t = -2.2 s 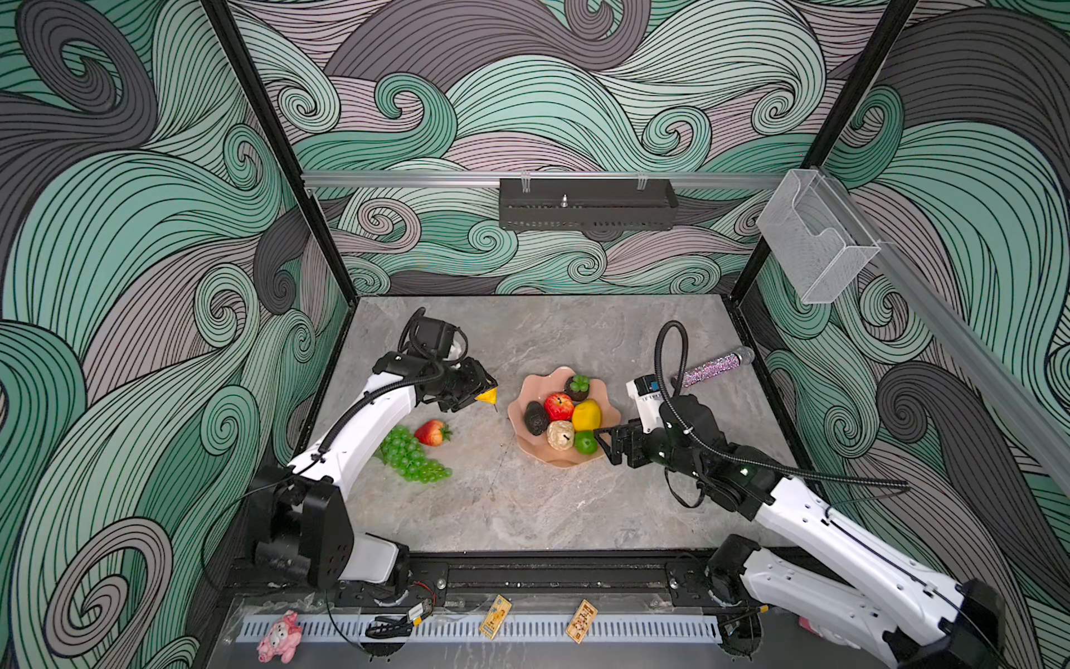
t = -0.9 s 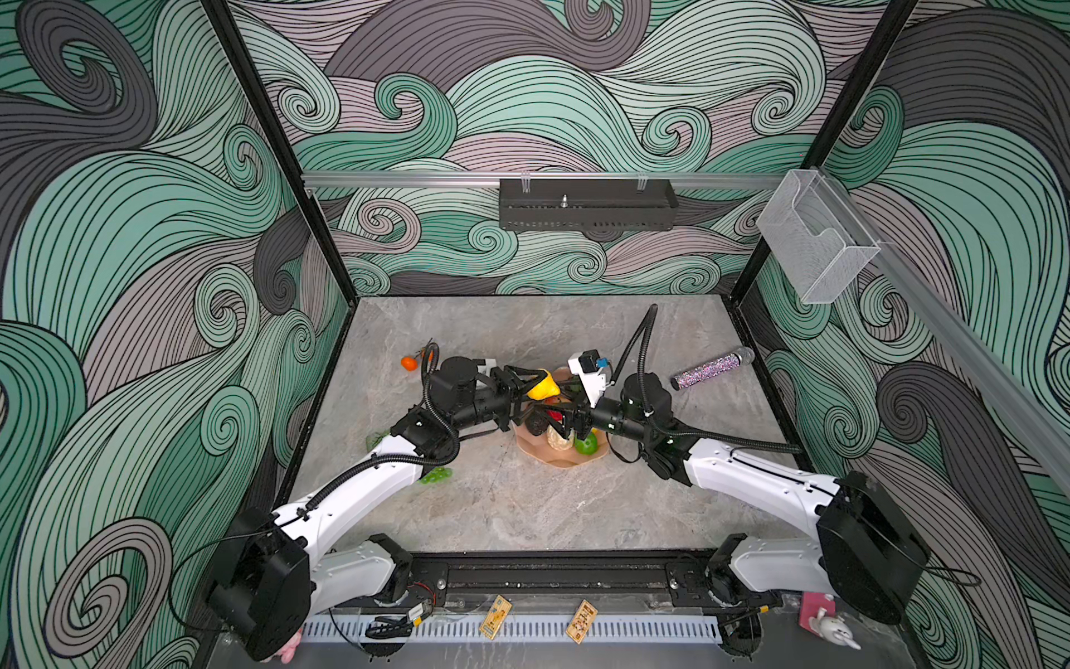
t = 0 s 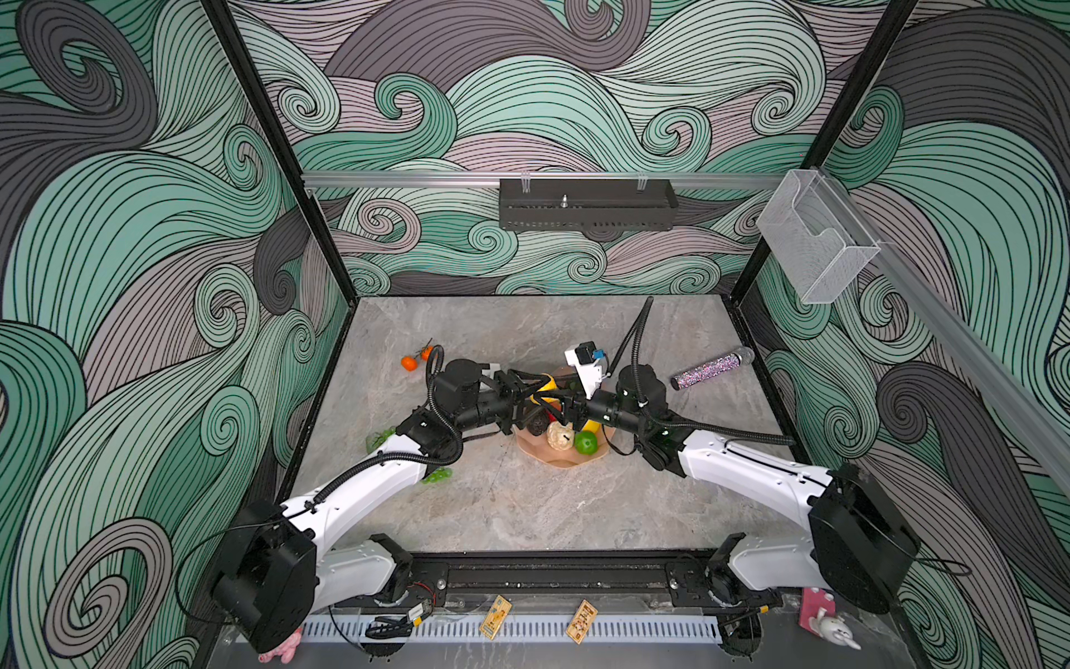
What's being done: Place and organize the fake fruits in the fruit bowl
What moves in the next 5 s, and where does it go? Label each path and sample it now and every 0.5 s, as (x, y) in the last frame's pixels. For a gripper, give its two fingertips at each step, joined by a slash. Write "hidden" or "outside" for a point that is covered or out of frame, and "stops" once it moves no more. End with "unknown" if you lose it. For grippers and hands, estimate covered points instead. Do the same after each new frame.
left gripper: (550, 378)/(535, 401) (512, 366)/(488, 400) (457, 386)/(457, 413) (446, 396)/(446, 427) (438, 403)/(438, 438) (437, 402)/(437, 438) (436, 402)/(436, 438) (447, 408)/(438, 437) (461, 416)/(440, 435) (469, 418)/(444, 432) (474, 415)/(447, 428)
right gripper: (537, 396)/(557, 383) (540, 391)/(560, 381) (533, 383)/(550, 371) (531, 387)/(549, 379) (528, 390)/(548, 385) (524, 391)/(548, 386) (521, 391)/(547, 388) (545, 410)/(569, 416) (576, 432)/(597, 451) (590, 443)/(610, 467) (591, 445)/(612, 470)

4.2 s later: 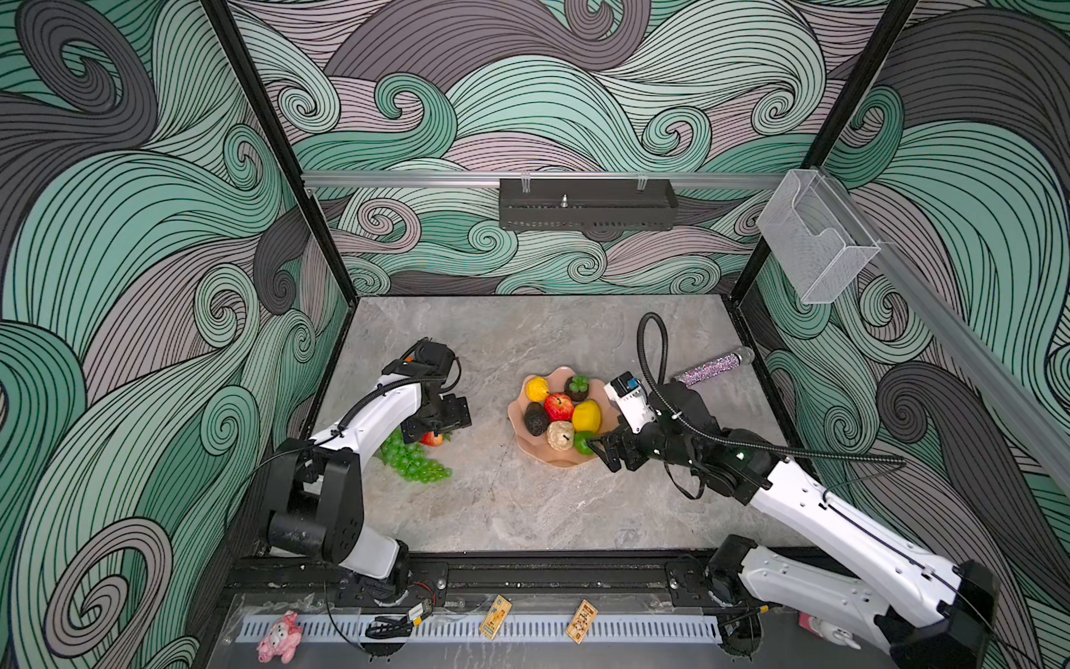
red strawberry: (433, 433) (442, 430) (451, 427) (458, 425) (459, 425) (460, 425) (483, 383) (548, 395) (564, 413) (580, 431) (589, 436)
left gripper: (466, 420)/(441, 435) (471, 417)/(445, 431) (476, 414)/(449, 426) (479, 412)/(451, 424) (476, 416)/(451, 427) (473, 420)/(451, 430) (493, 386)/(483, 398) (558, 411)/(542, 398) (572, 431)/(556, 412) (585, 450)/(571, 426) (583, 456)/(570, 431)
right gripper: (588, 442)/(609, 465) (590, 444)/(611, 468) (592, 446)/(613, 471) (594, 448)/(616, 473) (595, 446)/(617, 472) (597, 445)/(619, 472) (595, 435)/(619, 463) (597, 426)/(624, 408) (593, 426)/(616, 421) (590, 426)/(608, 435) (591, 424)/(605, 438)

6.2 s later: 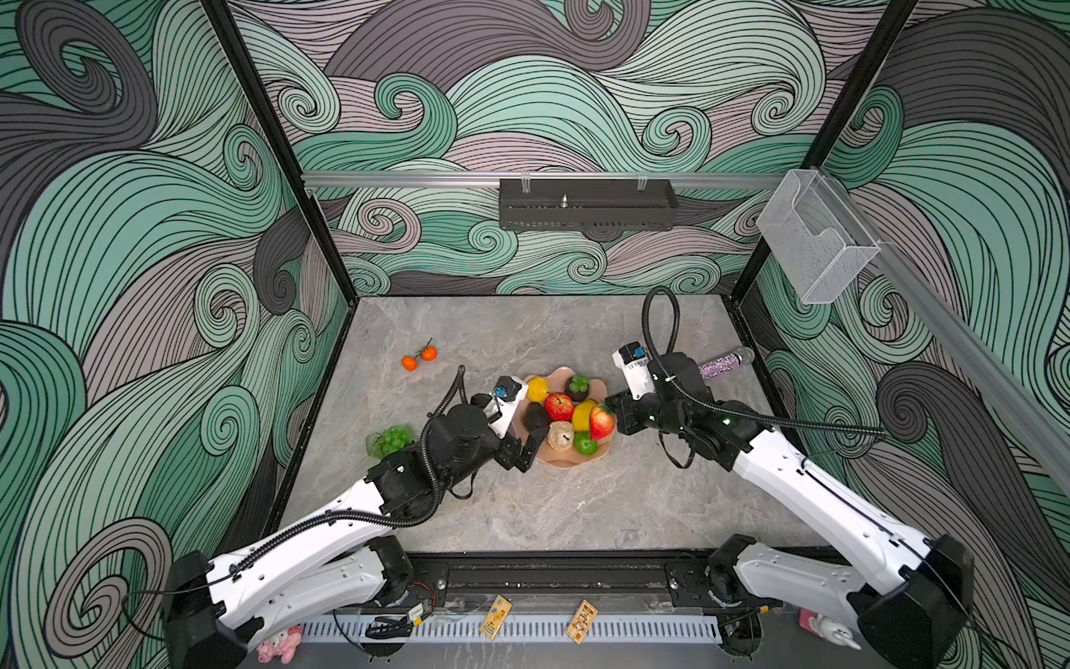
left gripper: (540, 440)/(530, 426) (526, 429)/(510, 422) (512, 418)/(490, 418) (512, 416)/(490, 416) (510, 408)/(489, 408) (503, 389)/(486, 385) (482, 357)/(470, 347) (463, 340)/(448, 336) (448, 340)/(433, 340) (445, 341)/(430, 341) (440, 343)/(428, 346)
right gripper: (604, 406)/(615, 428) (606, 410)/(614, 429) (609, 413)/(614, 430) (609, 412)/(615, 431) (610, 406)/(617, 428) (619, 391)/(630, 420) (627, 406)/(647, 440) (625, 435)/(649, 470) stops

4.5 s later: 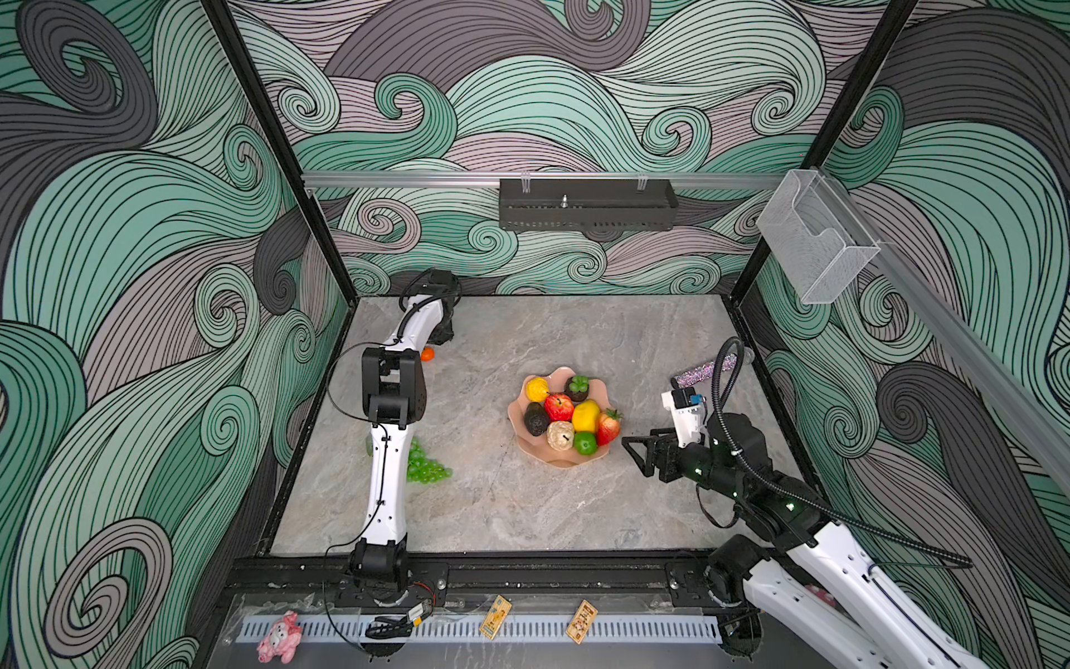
pair of small oranges on a stem: (420, 358) (430, 363) (463, 372) (509, 383) (541, 398) (549, 406) (557, 412) (565, 418) (564, 422) (566, 421) (567, 400)
left gripper: (445, 341)/(430, 341) (440, 343)/(428, 346) (456, 353)/(449, 360) (495, 366)/(491, 373) (527, 379)/(523, 388) (535, 387)/(530, 395) (546, 390)/(541, 400) (556, 396)/(551, 408) (556, 404)/(548, 414) (558, 404)/(548, 415) (548, 388)/(541, 406)
right gripper: (622, 440)/(645, 473) (620, 440)/(644, 473) (594, 437)/(619, 466) (559, 429)/(586, 455) (549, 418)/(573, 444) (550, 410)/(568, 432) (554, 404)/(568, 426) (560, 400)/(571, 421) (562, 400)/(574, 421) (564, 400)/(576, 419) (565, 386)/(577, 402)

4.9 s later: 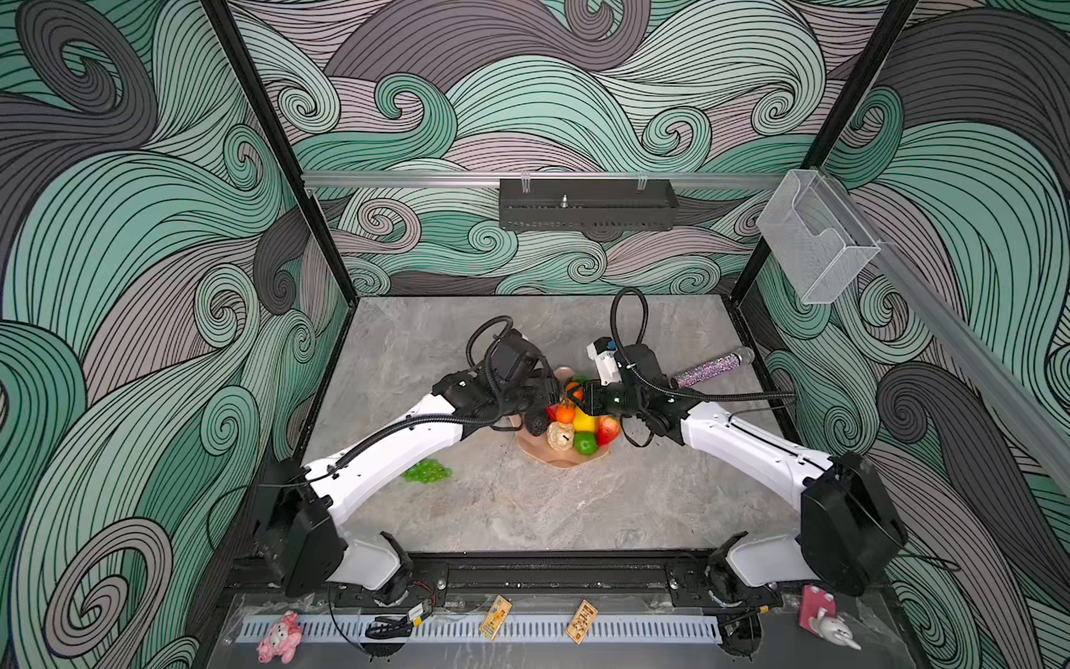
pair of small oranges on a stem: (568, 405) (561, 383) stops
left gripper: (557, 390)/(548, 406) (511, 383)/(511, 405) (493, 383)/(493, 405) (488, 383)/(488, 405) (478, 386)/(479, 405) (448, 396)/(447, 416) (404, 428)/(388, 455) (391, 421)/(373, 455) (380, 421)/(368, 455) (374, 426)/(369, 448) (376, 432)/(371, 443)
right gripper: (567, 390)/(578, 406) (559, 372)/(572, 386) (560, 375)/(572, 388) (560, 377)/(573, 395) (558, 379)/(573, 398) (565, 386)/(580, 405) (593, 411)/(609, 436) (603, 442)/(625, 469) stops

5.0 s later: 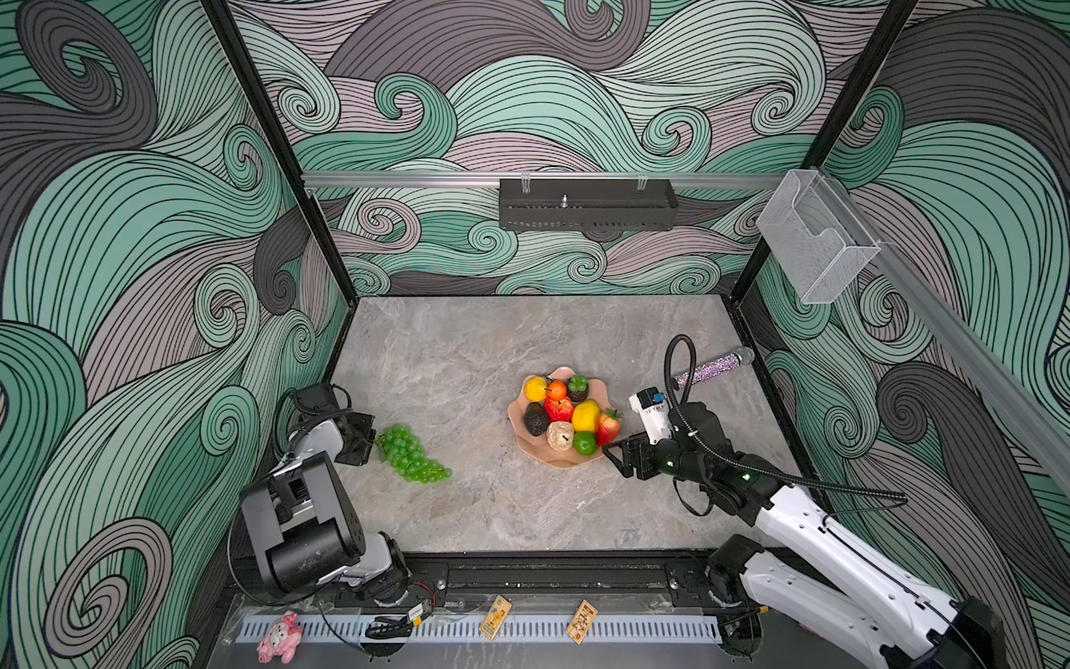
bunch of green grapes: (410, 455) (406, 448) (449, 411) (488, 391) (509, 394) (515, 392) (523, 403) (533, 431) (540, 442) stops
left gripper: (376, 432)/(371, 443) (390, 403)/(385, 413) (440, 370)/(436, 378) (487, 355)/(484, 363) (510, 356)/(507, 365) (517, 361)/(513, 372) (527, 376)/(521, 388) (540, 403)/(533, 416) (557, 420)/(547, 435) (577, 423)/(563, 440) (583, 422)/(568, 440)

